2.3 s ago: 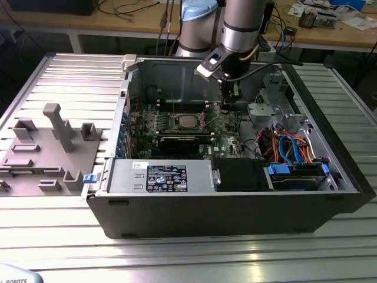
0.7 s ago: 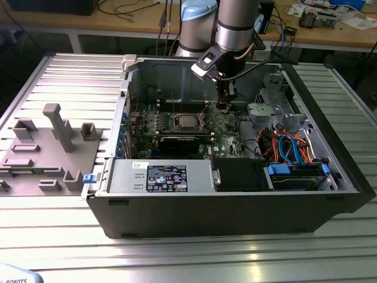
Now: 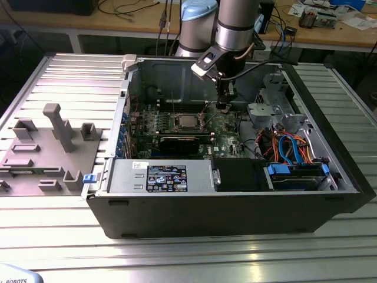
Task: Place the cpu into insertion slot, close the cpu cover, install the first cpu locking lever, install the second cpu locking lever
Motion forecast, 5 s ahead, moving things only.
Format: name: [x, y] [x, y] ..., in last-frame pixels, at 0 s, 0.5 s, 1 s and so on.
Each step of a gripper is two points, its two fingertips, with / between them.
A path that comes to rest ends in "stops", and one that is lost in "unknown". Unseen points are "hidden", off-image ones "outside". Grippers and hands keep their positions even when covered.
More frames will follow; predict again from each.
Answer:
metal CPU socket cover: [208, 114] [206, 114] [205, 114] [204, 114] [203, 113] [201, 113] [199, 113] [198, 113] [196, 113] stops
gripper: [220, 108]/[220, 108] [219, 108]/[218, 108] [216, 108]/[216, 108] [216, 108]/[216, 108] [212, 108]/[212, 108] [209, 108]/[209, 108] [204, 108]/[204, 108] [202, 108]/[202, 108] [199, 108]/[199, 108] [194, 110]/[194, 110] [194, 110]/[194, 110]

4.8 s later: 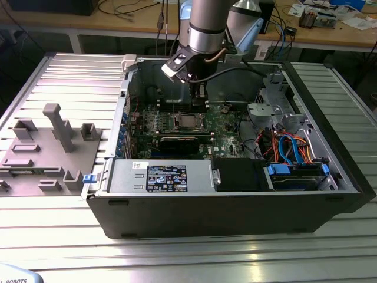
gripper: [194, 110]/[194, 110] [194, 110]/[194, 110] [193, 111]/[193, 111] [192, 111]/[192, 111] [191, 112]/[191, 112] [191, 113]/[191, 113] [191, 114]/[191, 114] [191, 115]/[191, 115] stops

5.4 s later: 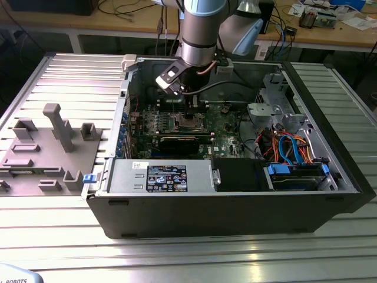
gripper: [189, 118]/[189, 118] [184, 118]/[184, 118] [181, 119]/[181, 119] [181, 120]/[181, 120] [185, 120]/[185, 120] [190, 119]/[190, 119] [191, 114]/[191, 114] [192, 108]/[192, 108] stops

